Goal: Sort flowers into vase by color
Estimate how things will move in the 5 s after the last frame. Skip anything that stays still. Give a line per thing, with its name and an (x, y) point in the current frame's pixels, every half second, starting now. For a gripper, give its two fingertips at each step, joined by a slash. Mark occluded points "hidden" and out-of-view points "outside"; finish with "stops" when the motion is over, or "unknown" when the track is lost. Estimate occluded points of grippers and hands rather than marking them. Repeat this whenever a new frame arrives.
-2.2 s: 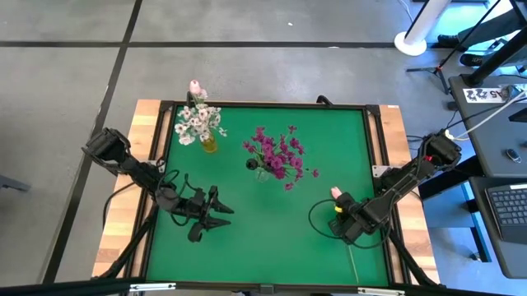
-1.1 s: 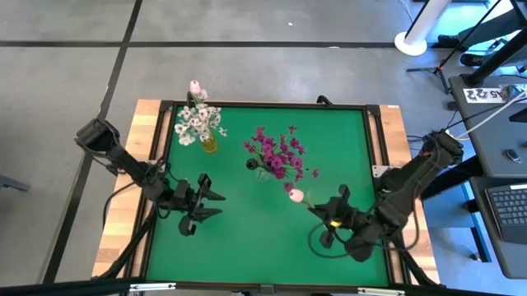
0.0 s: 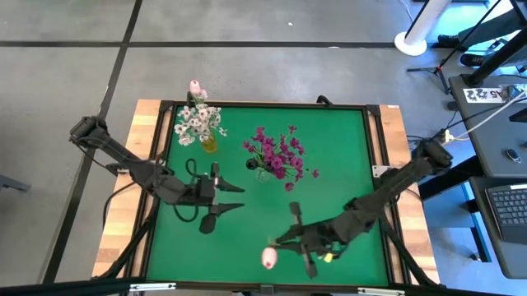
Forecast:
pink tulip: (271, 247) (266, 242) (267, 202) (265, 192) (269, 194) (271, 195) (271, 195) (270, 196) (264, 193) (232, 173) (207, 158)
robot's left gripper: (244, 192)/(244, 205) (236, 187)/(235, 199) (236, 187)/(236, 200) (237, 188)/(236, 200) (257, 186)/(257, 199) (259, 190)/(258, 203) (260, 186)/(260, 199) (260, 189)/(260, 196) (256, 194)/(256, 194) (230, 181)/(230, 181) (228, 186)/(228, 186)
robot's right gripper: (272, 247)/(272, 246) (261, 242)/(261, 242) (261, 200)/(261, 200) (262, 186)/(262, 186) (263, 190)/(263, 190) (263, 193)/(263, 193) (264, 196)/(264, 196) (262, 197)/(262, 197) (262, 201)/(262, 193) (278, 216)/(282, 196) (286, 222)/(292, 203)

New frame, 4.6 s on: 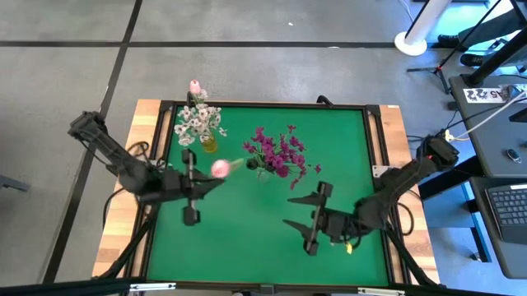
pink tulip: (226, 169) (202, 155) (176, 140) (138, 118) (122, 99) (140, 88) (158, 93) (174, 108) (180, 115) (175, 120) (144, 110)
robot's left gripper: (224, 180)/(224, 180) (230, 184)/(230, 184) (194, 152)/(194, 152) (163, 124)/(163, 124) (143, 106)/(143, 106) (152, 93)/(152, 93) (168, 104)/(168, 104) (184, 120)/(184, 120) (190, 126)/(190, 126) (192, 131)/(192, 131) (169, 128)/(169, 128)

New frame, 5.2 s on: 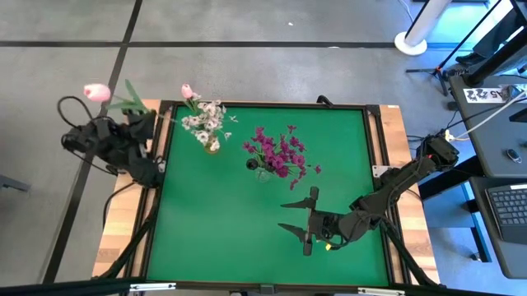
pink tulip: (125, 103) (139, 98) (152, 96) (170, 102) (186, 103) (187, 107) (187, 111) (190, 113) (194, 115) (195, 113) (196, 111)
robot's left gripper: (156, 115)/(156, 115) (150, 97)/(150, 97) (166, 104)/(166, 104) (181, 111)/(181, 111) (192, 115)/(192, 115) (200, 120)/(200, 120) (194, 119)/(194, 119) (194, 118)/(194, 118) (199, 119)/(199, 119) (199, 118)/(199, 118) (205, 120)/(205, 120)

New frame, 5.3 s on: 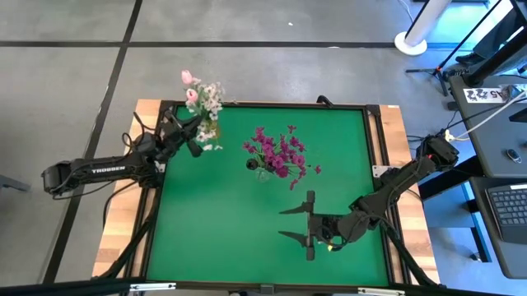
pink tulip: (197, 109) (189, 102) (188, 111) (193, 118) (196, 122) (192, 123) (187, 121) (187, 120) (189, 123) (195, 136) (201, 149)
yellow vase with pale flowers: (207, 109) (205, 102) (205, 101) (206, 100) (206, 100) (206, 99) stops
robot's left gripper: (203, 116)/(203, 116) (197, 110)/(197, 110) (195, 109)/(198, 112) (193, 107)/(199, 112) (196, 105)/(203, 112) (194, 103)/(201, 110) (190, 99)/(194, 103) (193, 97)/(193, 98) (198, 95)/(198, 95) (199, 97)/(202, 100) (192, 96)/(201, 104)

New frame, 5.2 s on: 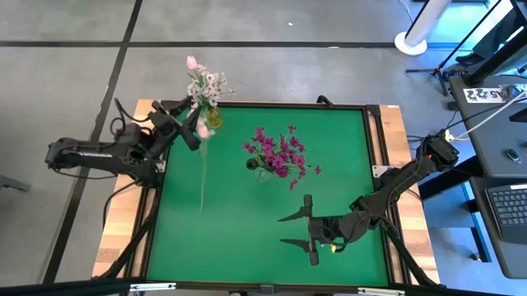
pink tulip: (203, 155) (214, 173) stops
robot's left gripper: (191, 97)/(201, 106) (200, 127)/(201, 130) (206, 156)/(210, 164) (199, 141)/(207, 147) (207, 133)/(216, 138) (206, 127)/(216, 131) (203, 117)/(213, 121) (205, 116)/(219, 122) (204, 109)/(219, 114) (206, 106)/(221, 110) (208, 106)/(218, 109)

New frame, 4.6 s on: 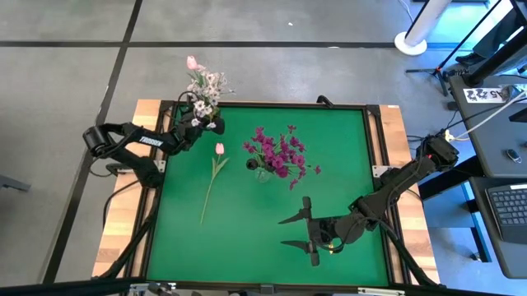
pink tulip: (215, 173) (215, 173) (215, 174) (213, 180) (209, 201) (207, 214) stops
yellow vase with pale flowers: (207, 95) (207, 96) (211, 100) (215, 118) (209, 137) (208, 152) (208, 156) (206, 157) (205, 156) (203, 155) (207, 145)
robot's left gripper: (206, 105)/(221, 110) (208, 107)/(218, 109) (214, 114)/(219, 116) (216, 132)/(221, 134) (213, 151)/(217, 154) (212, 162)/(216, 166) (210, 164)/(213, 169) (208, 163)/(215, 172) (202, 163)/(210, 175) (203, 163)/(211, 173) (208, 155)/(217, 164)

